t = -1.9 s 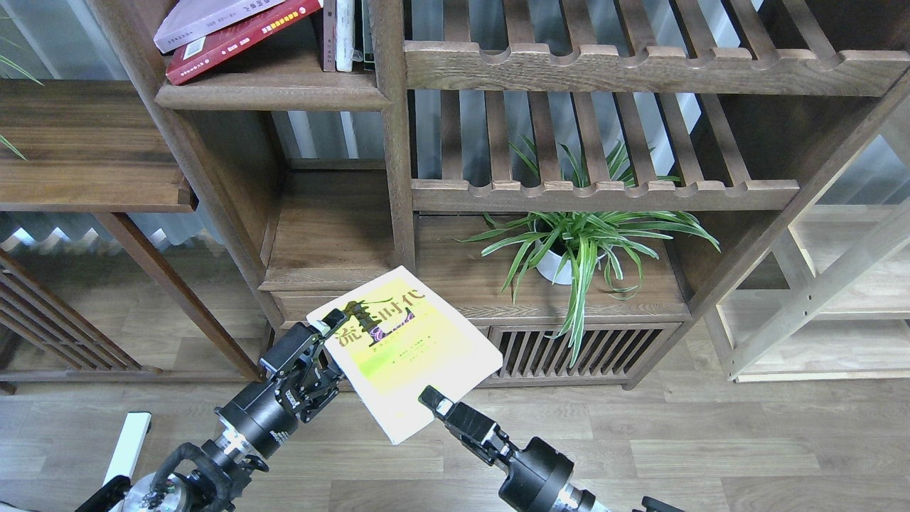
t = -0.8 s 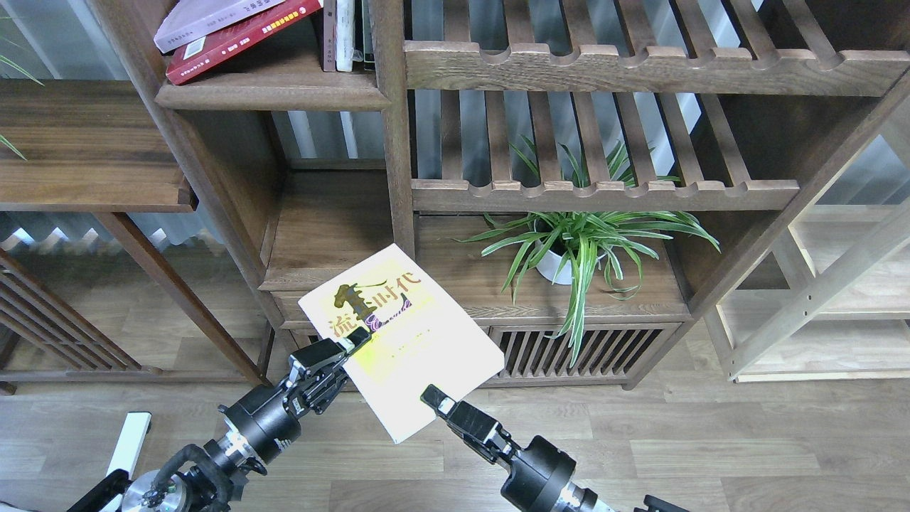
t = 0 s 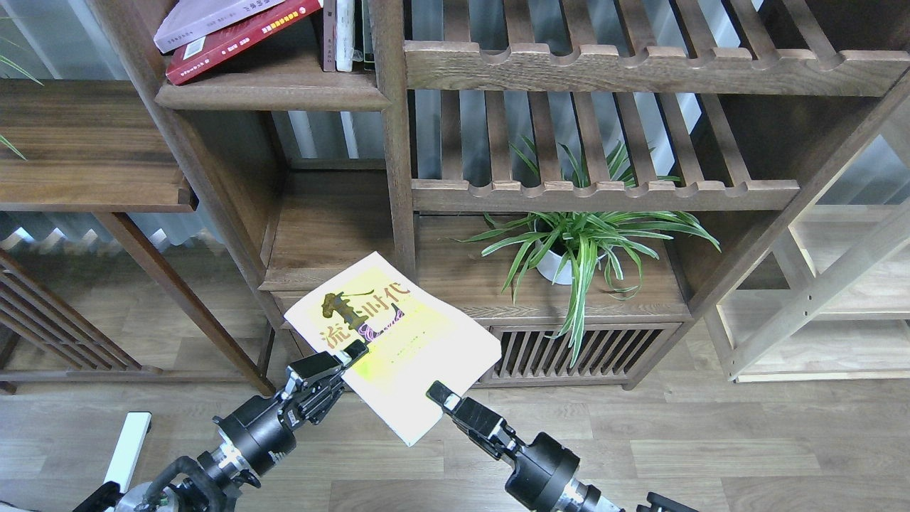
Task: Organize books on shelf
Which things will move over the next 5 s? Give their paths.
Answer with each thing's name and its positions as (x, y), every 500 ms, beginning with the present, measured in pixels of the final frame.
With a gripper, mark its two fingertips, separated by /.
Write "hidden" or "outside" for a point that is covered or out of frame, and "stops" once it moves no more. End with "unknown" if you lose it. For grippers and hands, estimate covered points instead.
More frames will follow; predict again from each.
yellow and white book: (392, 347) (361, 333) (334, 295) (327, 289) (266, 259) (199, 225) (133, 129) (71, 44) (64, 15) (124, 6) (139, 4)
robot's left gripper: (374, 351)/(374, 351) (350, 338)/(350, 338) (329, 305)/(329, 305) (322, 299)/(322, 299) (260, 262)/(260, 262) (199, 259)/(199, 259) (65, 94)/(65, 94) outside outside outside outside
robot's right gripper: (439, 383)/(436, 387) (497, 343)/(458, 383) (546, 311)/(502, 344) (562, 296)/(516, 325) (568, 291)/(522, 319) (597, 295)/(545, 322) (595, 300)/(544, 326) (588, 299)/(537, 325) (585, 298)/(534, 323) (587, 297)/(536, 322) (593, 293)/(540, 317)

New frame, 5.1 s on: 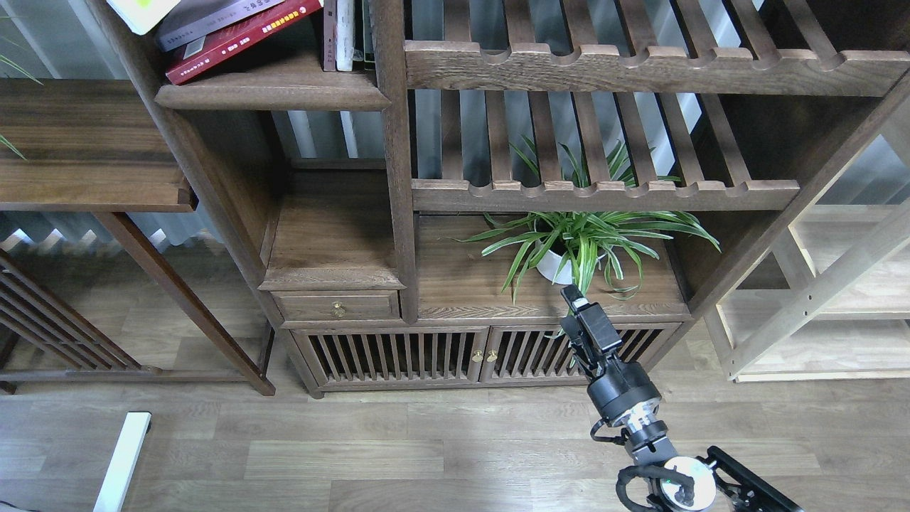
yellow and white book: (141, 4) (158, 4) (183, 3) (209, 2) (231, 6) (254, 9) (243, 10) (231, 10) (226, 10) (239, 13) (239, 13)
lavender book: (219, 16) (219, 16) (219, 16) (221, 16) (232, 16) (240, 19) stops
robot's left gripper: outside outside outside outside outside outside outside outside outside outside (261, 25)/(294, 94)
robot's right gripper: (594, 294)/(541, 318) (605, 294)/(551, 317) (617, 295)/(562, 316) (617, 300)/(562, 321) (618, 308)/(563, 329) (620, 320)/(565, 341) (621, 327)/(567, 347) (625, 328)/(571, 348) (624, 311)/(570, 330) (631, 296)/(576, 317) (634, 259)/(578, 281)

